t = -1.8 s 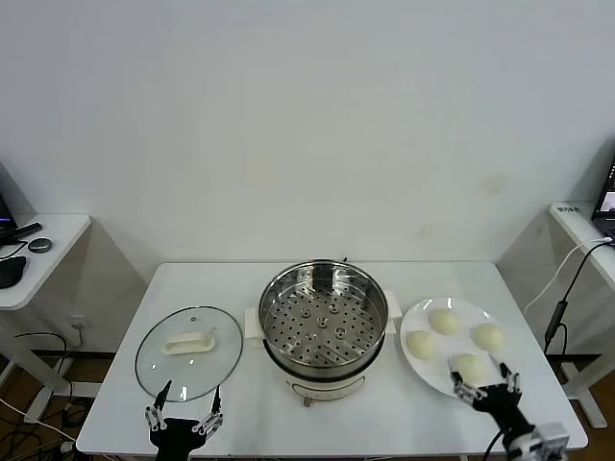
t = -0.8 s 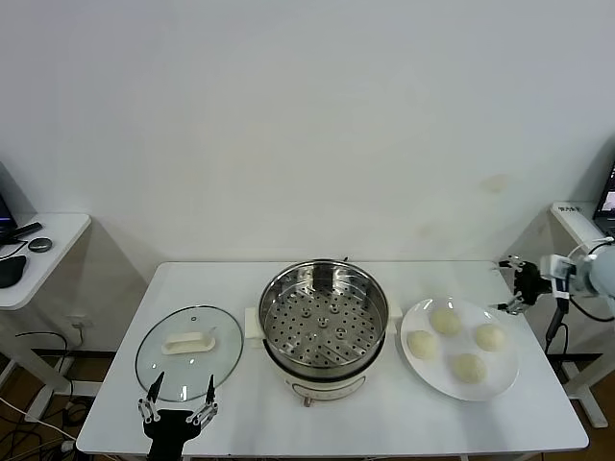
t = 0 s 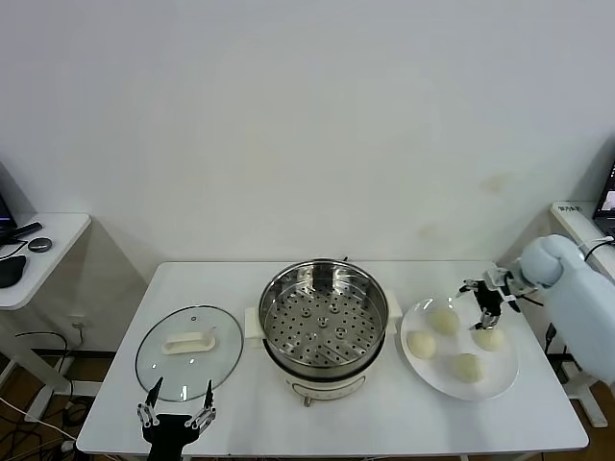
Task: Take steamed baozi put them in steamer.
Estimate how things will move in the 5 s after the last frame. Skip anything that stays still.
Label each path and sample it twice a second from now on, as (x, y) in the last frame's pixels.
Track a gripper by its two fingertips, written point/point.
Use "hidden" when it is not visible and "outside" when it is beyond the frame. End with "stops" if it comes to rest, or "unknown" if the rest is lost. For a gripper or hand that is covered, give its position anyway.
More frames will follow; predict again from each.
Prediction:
white baozi: (445, 321) (445, 321) (445, 321) (445, 320) (448, 316) (426, 271) (384, 264) (339, 268) (328, 277) (325, 286) (324, 289)
robot's left gripper: (162, 378)/(209, 381) (163, 376)/(210, 379) (165, 377)/(211, 380) (166, 377)/(211, 380) (167, 376)/(213, 379) (166, 366)/(213, 369) (158, 357)/(207, 358) (159, 353)/(207, 354) (162, 356)/(209, 358) stops
robot's right gripper: (455, 299)/(467, 330) (446, 303)/(457, 333) (442, 307)/(452, 336) (442, 307)/(450, 334) (445, 304)/(451, 328) (420, 255)/(428, 279) (344, 223)/(363, 245) (317, 262)/(345, 273) (314, 281)/(342, 286) (312, 286)/(339, 291) (306, 283)/(340, 292)

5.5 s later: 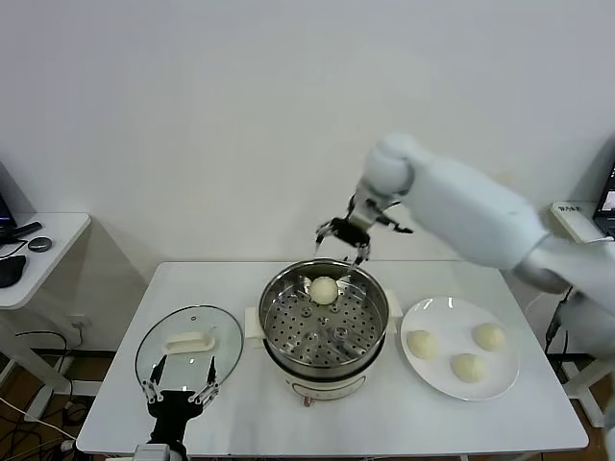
white baozi: (421, 344) (421, 344) (421, 344) (421, 344) (421, 344) (421, 344) (423, 334) (426, 321) (395, 284) (330, 278) (296, 296)
robot's right gripper: (324, 244)/(355, 266) (404, 233)/(417, 268) (435, 288)/(444, 322) (426, 315)/(434, 346) (422, 328)/(430, 359) (420, 331)/(426, 362) (421, 334)/(425, 358) (425, 324)/(427, 341) (395, 266)/(398, 285) (318, 273)/(321, 291) (293, 302)/(296, 320)

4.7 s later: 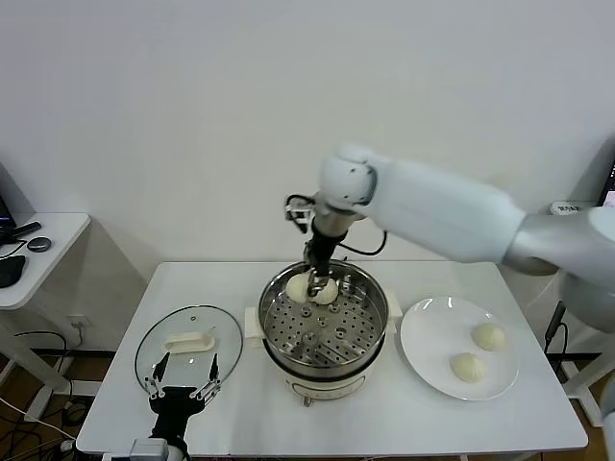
white baozi: (301, 287) (293, 303) (285, 318) stops
robot's left gripper: (168, 353)/(214, 355) (169, 349)/(215, 350) (171, 348)/(216, 350) (171, 346)/(217, 347) (170, 351)/(215, 352) (167, 361)/(212, 362) (166, 370)/(211, 371) stops
robot's right gripper: (301, 286)/(304, 304) (292, 309)/(295, 326) (287, 307)/(291, 332) (297, 283)/(301, 316) (382, 261)/(382, 294) (460, 304)/(462, 338) (473, 329)/(481, 362) (463, 346)/(473, 378) (462, 351)/(472, 383) (461, 353)/(471, 385) (465, 357)/(470, 375)

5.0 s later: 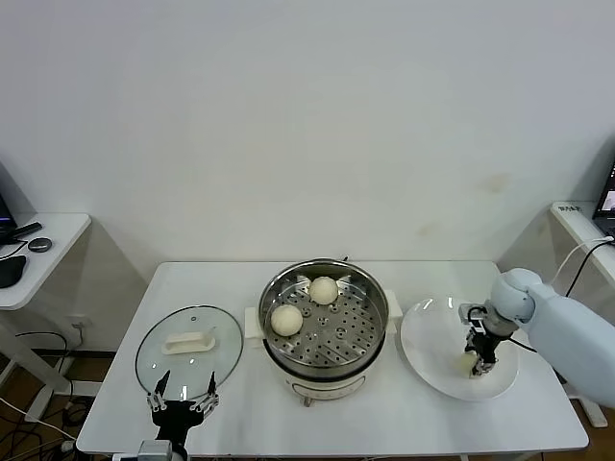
white baozi: (470, 364) (428, 338) (385, 312) (343, 285) (330, 322) (327, 342) stops
robot's left gripper: (169, 370)/(212, 372) (167, 361)/(211, 361) (160, 358)/(206, 357) (157, 356)/(204, 355) (156, 356)/(203, 353) (156, 354)/(203, 352) (159, 354)/(206, 352) (157, 353)/(204, 351) (155, 359)/(202, 357) (153, 373)/(200, 372) (155, 381)/(201, 380)
robot's right gripper: (465, 357)/(470, 375) (431, 307)/(435, 323) (364, 260)/(376, 275) (329, 293)/(349, 298) (317, 333)/(337, 331) (316, 352)/(336, 348) (311, 352)/(346, 346) (318, 297)/(358, 307) (416, 242)/(435, 277) (481, 284)/(492, 318) (487, 308)/(497, 339)

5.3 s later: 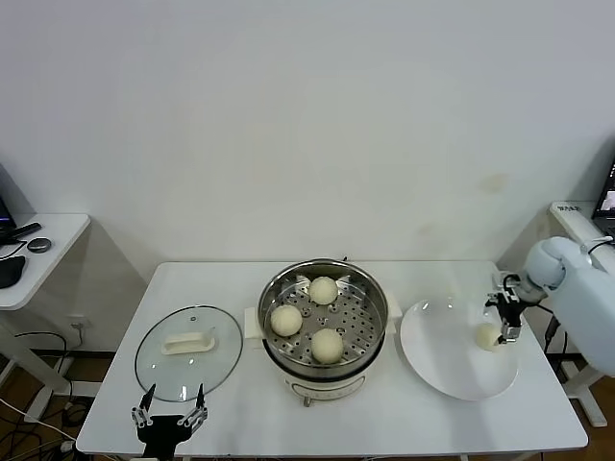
white baozi: (489, 336) (490, 336) (491, 336) (491, 329) (462, 300) (395, 274) (356, 291) (351, 305) (354, 308) stops
robot's left gripper: (155, 384)/(200, 384) (156, 384)/(201, 384) (156, 383)/(201, 383) (158, 382)/(202, 382) (162, 371)/(206, 372) (167, 363)/(211, 364) (167, 360)/(211, 360) (166, 356)/(210, 357) (166, 357)/(210, 357) (163, 355)/(208, 354) (149, 347)/(196, 344)
robot's right gripper: (485, 314)/(494, 345) (483, 320)/(491, 350) (484, 324)/(492, 354) (486, 327)/(490, 345) (465, 290)/(468, 307) (381, 265)/(384, 283) (347, 293)/(349, 310) (348, 301)/(350, 317) (352, 297)/(356, 322) (353, 271)/(355, 303) (365, 176)/(351, 210)

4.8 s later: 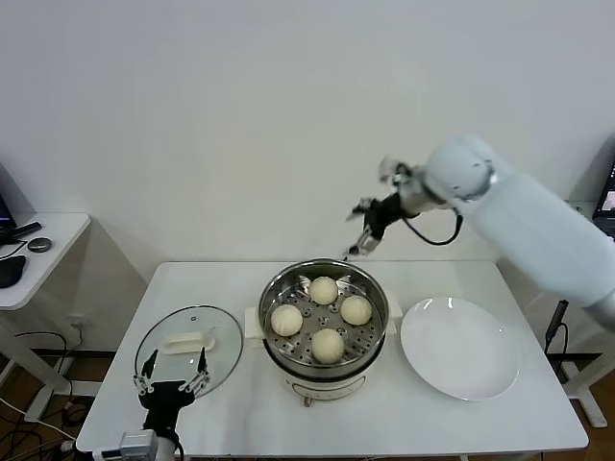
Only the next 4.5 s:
robot's left gripper: (157, 350)/(203, 348) (136, 338)/(184, 336) (119, 309)/(160, 322) (167, 321)/(180, 341) (177, 328)/(184, 349) (178, 321)/(184, 342) (178, 311)/(183, 331) (180, 303)/(186, 323) (177, 307)/(182, 318) (174, 313)/(175, 316)
robot's right gripper: (348, 215)/(342, 250) (421, 151)/(391, 175) (498, 241)/(463, 239) (518, 291)/(483, 281) (521, 310)/(486, 298) (524, 318)/(489, 306) (524, 322)/(490, 310) (521, 327)/(487, 314) (519, 328)/(485, 316) (517, 330)/(483, 317)

